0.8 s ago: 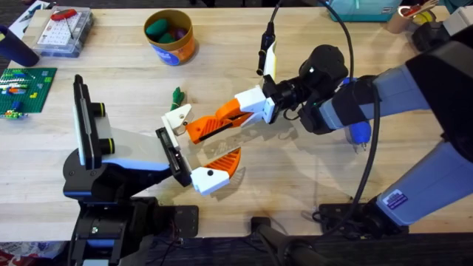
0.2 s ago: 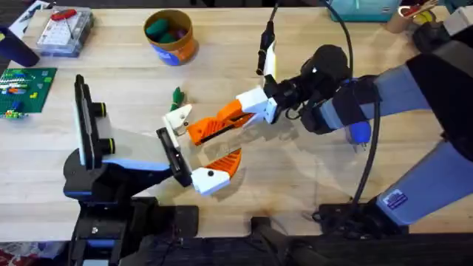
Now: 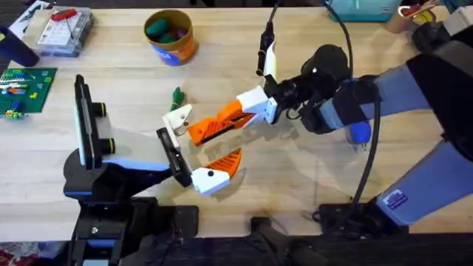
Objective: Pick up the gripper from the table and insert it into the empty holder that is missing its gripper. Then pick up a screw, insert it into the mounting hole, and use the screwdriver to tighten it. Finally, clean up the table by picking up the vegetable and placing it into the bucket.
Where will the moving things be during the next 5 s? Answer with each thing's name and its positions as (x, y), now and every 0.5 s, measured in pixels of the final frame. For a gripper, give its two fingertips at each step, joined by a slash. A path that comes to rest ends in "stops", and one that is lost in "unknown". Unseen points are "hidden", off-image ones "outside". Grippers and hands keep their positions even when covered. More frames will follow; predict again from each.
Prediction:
orange ribbed gripper finger: (208, 130) (205, 124) (205, 124) (205, 124) (205, 123) (205, 123) (205, 123) (202, 123) (204, 125) (200, 123) (199, 121)
robot's right gripper: (224, 121)/(224, 121) (223, 115)/(223, 115) (223, 115)/(223, 115) (223, 115)/(223, 115) (222, 115)/(222, 115) (222, 115)/(222, 115) (222, 115)/(222, 115) (220, 114)/(220, 114) (221, 117)/(221, 117) (216, 115)/(216, 115) (215, 112)/(215, 112)

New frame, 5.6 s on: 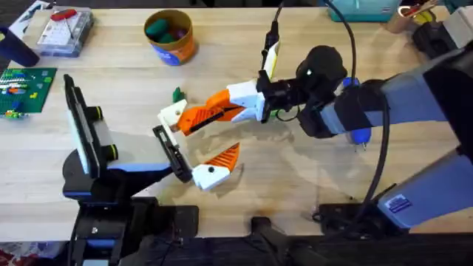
orange ribbed gripper finger: (198, 119) (197, 117) (197, 117) (191, 114) (189, 112) (188, 112) (188, 112) (188, 112) (192, 114) stops
robot's right gripper: (212, 109)/(212, 109) (209, 105)/(209, 105) (210, 103)/(210, 103) (203, 103)/(203, 103) (200, 101)/(200, 101) (198, 101)/(198, 101) (198, 101)/(198, 101) (196, 98)/(198, 105) (190, 92)/(198, 116) (204, 90)/(215, 113) (264, 74)/(276, 90)

